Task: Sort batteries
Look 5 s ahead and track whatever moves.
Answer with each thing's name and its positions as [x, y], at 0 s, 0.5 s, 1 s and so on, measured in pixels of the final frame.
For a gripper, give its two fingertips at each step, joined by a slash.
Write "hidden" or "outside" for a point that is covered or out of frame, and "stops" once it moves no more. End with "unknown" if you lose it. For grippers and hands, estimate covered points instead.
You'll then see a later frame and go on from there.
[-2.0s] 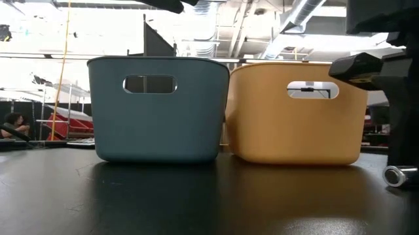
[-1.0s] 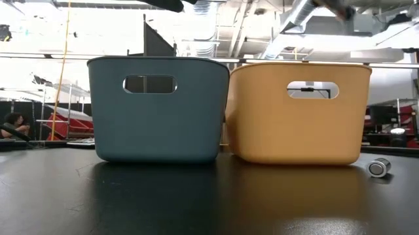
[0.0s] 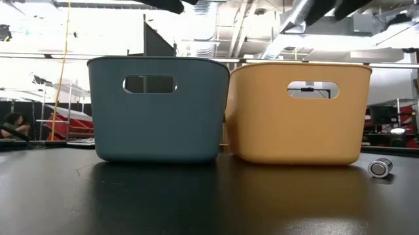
Energizer AA battery: [380, 168] [380, 168] [384, 168] [384, 167] [383, 166] [386, 166] [387, 167] [388, 167] [391, 170] [409, 154] [363, 136]
right gripper: [308, 23]/[338, 18] [352, 8]/[387, 49] [360, 108]/[407, 125] [368, 161]/[418, 165] [372, 151]/[418, 154] [374, 148]/[418, 150] [376, 159]/[413, 161] [378, 169]/[407, 171] [377, 171]/[407, 176] [392, 161]/[418, 163] outside

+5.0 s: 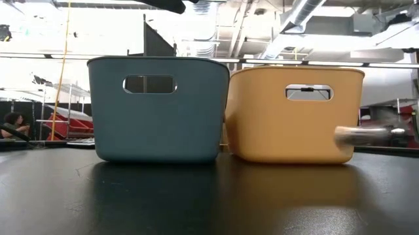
Energizer AA battery: [363, 136] [301, 172] [227, 170] [168, 169] [129, 168] [95, 166] [78, 166] stops
teal plastic bin: [158, 109] [158, 109] [158, 109] [158, 109] [158, 109] [158, 109] [158, 109] [154, 108] [150, 108] stops
left gripper: [183, 10]/[197, 1] [183, 9]/[196, 1] [184, 8]/[196, 0] outside outside [32, 101]/[40, 75] [65, 135]/[86, 123] [62, 139]/[84, 127] [59, 143]/[83, 132] [58, 146]/[84, 134] [14, 127]/[28, 105]
right gripper: outside outside [291, 52]/[354, 63] [227, 69]/[271, 83] outside outside outside outside outside outside outside

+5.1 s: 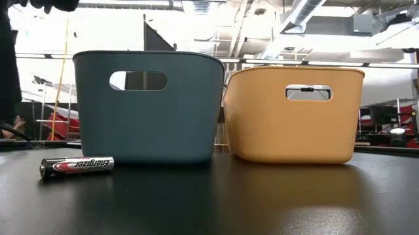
Energizer AA battery: [77, 166] [77, 166] [77, 166] [76, 166] [75, 166] [56, 152] [152, 51] [254, 39] hidden hidden hidden
left gripper: [5, 123]/[17, 99] [50, 146]/[69, 134] [68, 180]/[58, 166] [68, 177]/[58, 169] [66, 176]/[58, 170] [26, 163]/[27, 155] [135, 59]/[134, 52] [253, 44]/[245, 44] outside outside outside

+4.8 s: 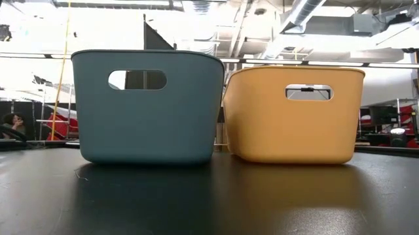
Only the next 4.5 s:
left gripper: outside outside [132, 28]/[130, 26] [110, 52]/[107, 50] [100, 47]/[97, 45] [95, 45]/[92, 43] [94, 44]/[91, 42] [89, 43]/[89, 44] [84, 41]/[87, 46] [80, 40]/[84, 48]
right gripper: outside outside [323, 19]/[326, 17] [323, 47]/[326, 45] [330, 54]/[332, 52] [332, 57]/[335, 55] stops

